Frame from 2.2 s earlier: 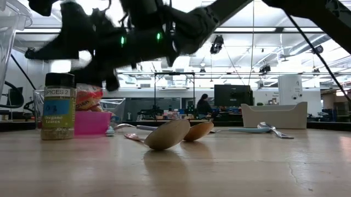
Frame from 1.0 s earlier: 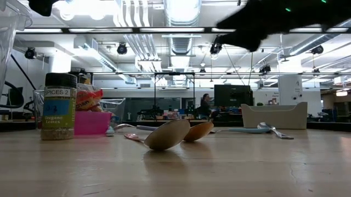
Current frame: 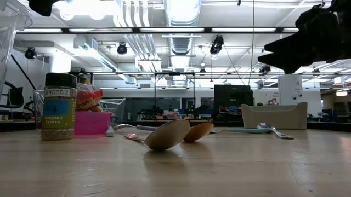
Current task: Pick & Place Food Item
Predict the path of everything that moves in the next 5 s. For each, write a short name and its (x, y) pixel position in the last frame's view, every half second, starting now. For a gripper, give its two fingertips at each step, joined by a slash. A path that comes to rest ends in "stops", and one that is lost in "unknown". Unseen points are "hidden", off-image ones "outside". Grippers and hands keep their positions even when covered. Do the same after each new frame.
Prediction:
robot's left gripper: outside outside outside outside outside outside (71, 49)/(55, 24) (73, 69)/(60, 54) (70, 80)/(58, 70) (65, 93)/(54, 83) (69, 93)/(61, 86)

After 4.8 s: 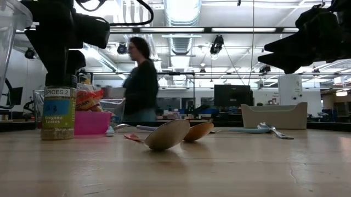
oregano spice jar: (59, 106) (61, 106) (61, 106) (56, 94) (53, 58) (52, 15) hidden hidden hidden hidden hidden
large clear plastic tub: (10, 47) (10, 47) (10, 47) (10, 47) (10, 47) (10, 47) (10, 47) (10, 47) (9, 44) (6, 37) (7, 38)
robot's left gripper: (70, 94)/(60, 85) (69, 92)/(63, 87) (69, 92)/(63, 87) (68, 92)/(63, 87) (63, 53)/(58, 43) outside outside outside outside outside outside

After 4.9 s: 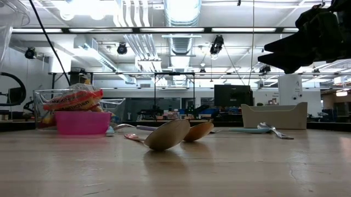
robot's left gripper: outside outside outside (28, 15)/outside outside outside (120, 12)/outside (121, 27)/(119, 2) (125, 13)/outside (124, 19)/outside (119, 32)/(117, 13)

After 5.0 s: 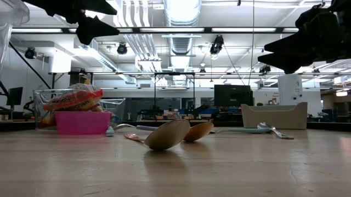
robot's right gripper: (263, 49)/(257, 59) (263, 49)/(257, 60) (262, 49)/(257, 60) (258, 47)/(257, 62) (257, 49)/(259, 73) (266, 60)/(282, 78) (261, 91)/(287, 102) (263, 123)/(295, 130) (260, 129)/(290, 131) (265, 134)/(295, 134) (275, 134)/(289, 134)

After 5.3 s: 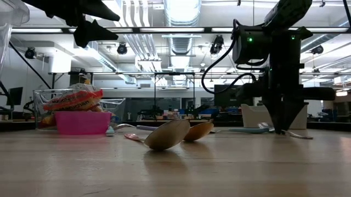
silver metal fork: (284, 131) (278, 126) (277, 105) (280, 88) (278, 82) (273, 83) (272, 90) (275, 103) (278, 109) stops
robot's left gripper: (118, 37)/(119, 20) (118, 37)/(119, 20) (118, 38)/(119, 21) (116, 43)/(116, 27) (113, 48)/(113, 33) (110, 52)/(110, 39) stops
robot's right gripper: (279, 134)/(282, 134) (276, 129)/(278, 129) (275, 107)/(276, 107) (277, 81)/(278, 82) (278, 83)/(279, 84) (273, 85)/(274, 85) (270, 89)/(270, 89) (273, 104)/(273, 104) (273, 112)/(273, 112) (268, 101)/(269, 101) (276, 114)/(276, 114)

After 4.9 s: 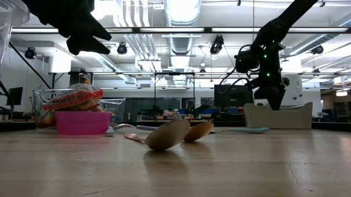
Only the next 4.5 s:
robot's right gripper: (276, 112)/(276, 112) (272, 118)/(273, 116) (268, 113)/(271, 111) (250, 77)/(253, 79) (236, 82)/(238, 84) (224, 101)/(224, 104) (223, 120)/(222, 121) (224, 127)/(224, 128) (231, 134)/(230, 133) (231, 134)/(231, 134)

